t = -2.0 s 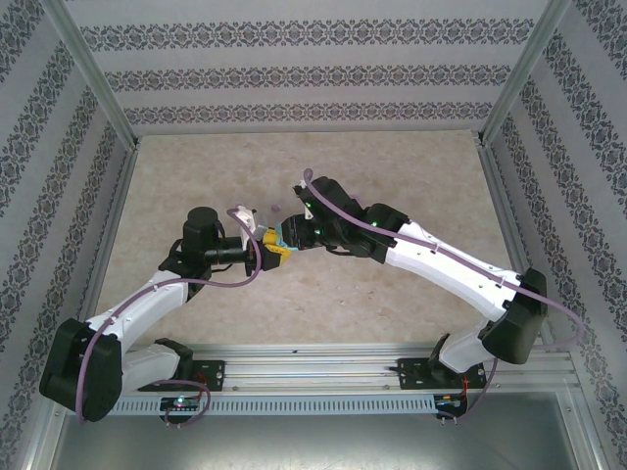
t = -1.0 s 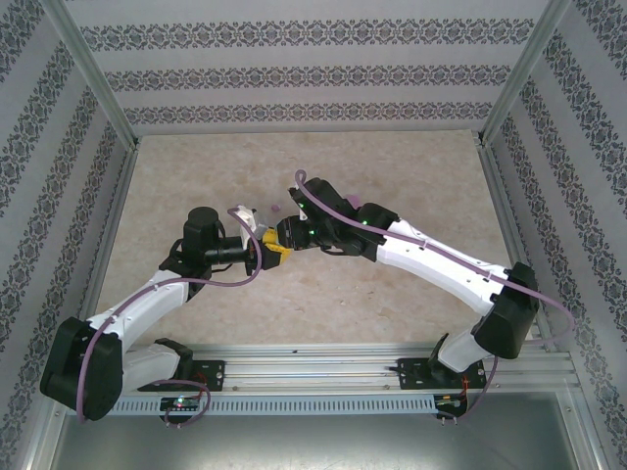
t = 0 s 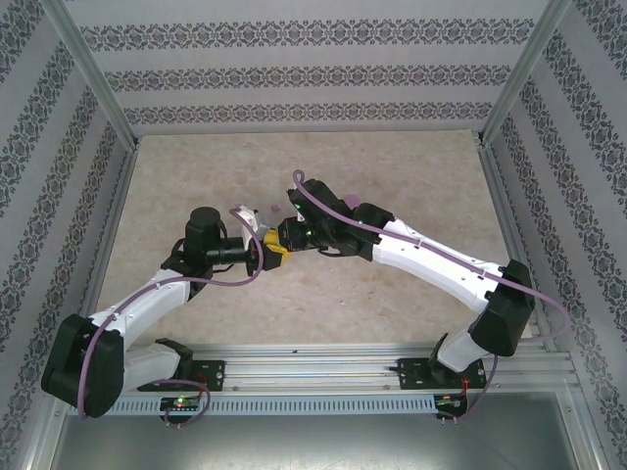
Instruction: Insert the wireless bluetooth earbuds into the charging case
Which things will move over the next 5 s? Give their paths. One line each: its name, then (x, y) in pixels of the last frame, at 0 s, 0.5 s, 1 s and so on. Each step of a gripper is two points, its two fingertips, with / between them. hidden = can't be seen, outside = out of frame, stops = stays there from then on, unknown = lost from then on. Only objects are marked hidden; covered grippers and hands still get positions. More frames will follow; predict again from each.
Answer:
light blue charging case: hidden hidden hidden (291, 236) (279, 214) (254, 193) (243, 191) (239, 191) (239, 191) (240, 192) (248, 195)
light blue earbud: hidden hidden hidden (287, 242) (275, 221) (254, 200) hidden hidden hidden hidden (248, 203)
robot's left gripper: (288, 242)/(291, 250) (289, 243)/(291, 251) (290, 244)/(292, 251) (289, 243)/(291, 251) (276, 222)/(280, 228) (251, 200)/(256, 204) (239, 199)/(245, 201) (239, 200)/(244, 202) (239, 201)/(244, 202) (240, 201)/(246, 203) (246, 204)/(250, 207)
robot's right gripper: (283, 235)/(288, 234) (283, 238)/(288, 237) (280, 238)/(292, 237) (286, 226)/(298, 225) (309, 237)/(318, 237) (277, 259)/(286, 259) (257, 255)/(269, 253) (259, 257)/(272, 254) (260, 255)/(270, 252) (272, 256)/(276, 255) (287, 238)/(292, 237)

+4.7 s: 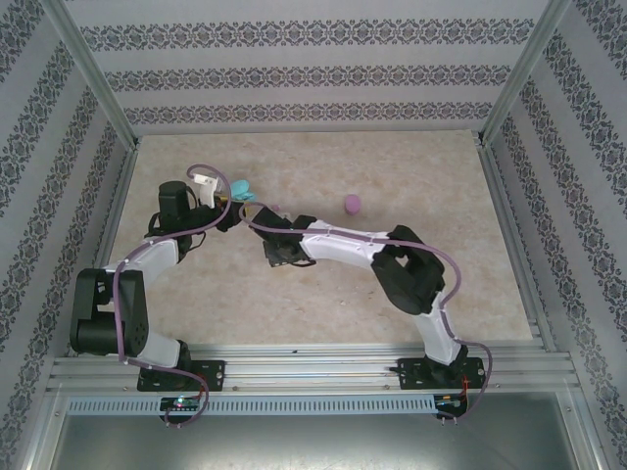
light blue charging case: (241, 192) (258, 202) (292, 229) (297, 238) (299, 242) stops
light blue earbud: hidden (255, 209) (288, 235) (291, 244) (293, 248) stops
robot's left gripper: (241, 202)/(247, 204) (260, 211)/(265, 215) (292, 238)/(294, 246) (296, 245)/(297, 253) stops
robot's right gripper: (280, 254)/(284, 253) (298, 234)/(303, 233) (311, 231)/(316, 230) (306, 241)/(311, 239) (304, 243)/(308, 241) (301, 245)/(307, 243) (299, 246)/(307, 243) (298, 246)/(308, 242) (306, 242)/(318, 238) (322, 227)/(336, 226) (329, 225)/(344, 226)

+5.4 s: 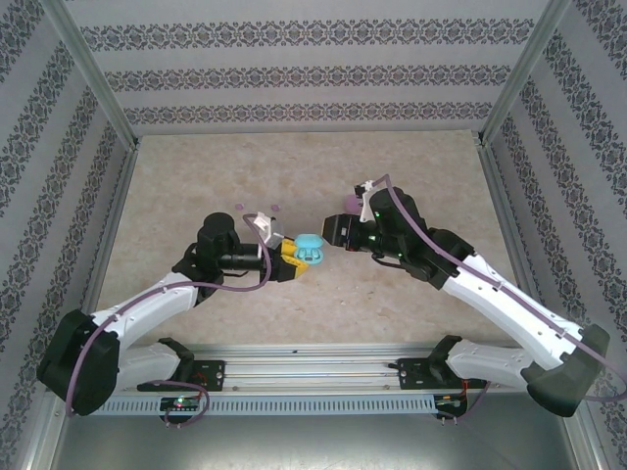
light blue charging case: (309, 249) (312, 250) (312, 251) (314, 244) (315, 238) (315, 233) (313, 229) (348, 224) (370, 227) (378, 236) (382, 238)
robot's left gripper: (307, 255)/(308, 263) (310, 255)/(311, 263) (312, 251)/(313, 259) (314, 246)/(315, 254) (315, 239)/(317, 247) (316, 235)/(318, 243) (315, 231)/(317, 239) (306, 227)/(312, 245) (290, 227)/(302, 243) (281, 224)/(295, 235) (294, 218)/(307, 224)
robot's right gripper: (324, 226)/(337, 228) (315, 227)/(324, 228) (316, 235)/(324, 237) (322, 240)/(335, 243) (322, 239)/(334, 245) (314, 233)/(325, 240) (314, 231)/(319, 235) (336, 223)/(339, 228) (391, 228)/(395, 234) (380, 232)/(384, 238) (380, 236)/(391, 248)

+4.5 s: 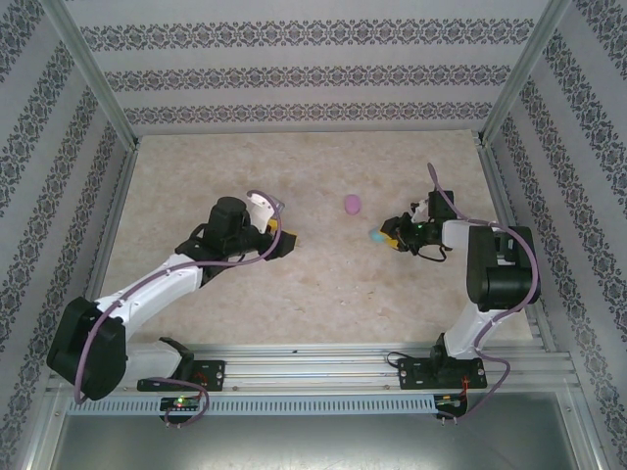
pink charging case: (352, 204) (352, 204) (352, 204) hidden hidden hidden (332, 229) (327, 232) (319, 243) (307, 246) (279, 249)
robot's left gripper: (281, 224)/(295, 235) (293, 218)/(307, 224) (325, 199)/(340, 205) (341, 209)/(359, 215) (343, 206)/(362, 213) (344, 206)/(359, 212) (331, 223)/(341, 229) (318, 231)/(325, 239) (315, 247)/(319, 256) (306, 242)/(311, 251) (268, 256)/(277, 257)
robot's right gripper: (380, 232)/(384, 237) (380, 236)/(390, 248) (390, 237)/(403, 248) (393, 238)/(406, 249) (393, 240)/(406, 250) (392, 239)/(405, 250) (386, 239)/(398, 249) (352, 236)/(363, 245) (324, 236)/(336, 244) (311, 242)/(323, 250) (323, 241)/(337, 249)

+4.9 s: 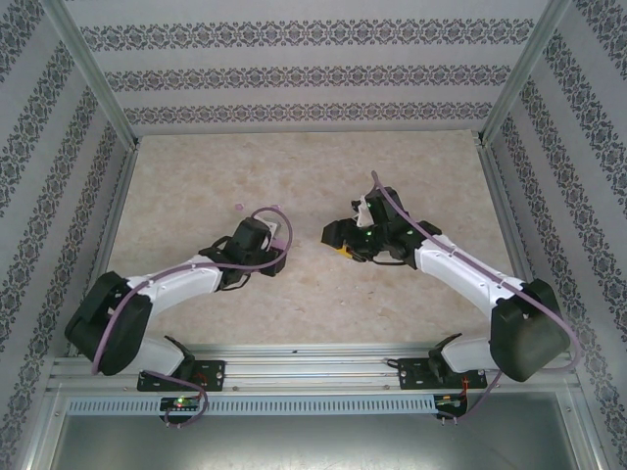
pink charging case: (279, 249) (280, 250) (280, 250) hidden hidden hidden hidden hidden hidden (292, 249) (290, 248)
robot's left gripper: (271, 253)/(280, 256) (273, 254)/(288, 256) (261, 231)/(292, 236) (206, 236)/(236, 231) (206, 246)/(234, 240) (206, 252)/(233, 246) (213, 252)/(239, 249) (225, 248)/(248, 247) (236, 247)/(255, 244) (250, 251)/(266, 245) (264, 244)/(277, 238)
robot's right gripper: (321, 240)/(335, 248) (328, 249)/(342, 257) (321, 256)/(338, 260) (277, 265)/(298, 262) (273, 271)/(295, 266) (272, 262)/(292, 259) (279, 260)/(289, 257) (294, 264)/(303, 259) (300, 266)/(309, 260) (297, 265)/(306, 259) (291, 264)/(298, 257)

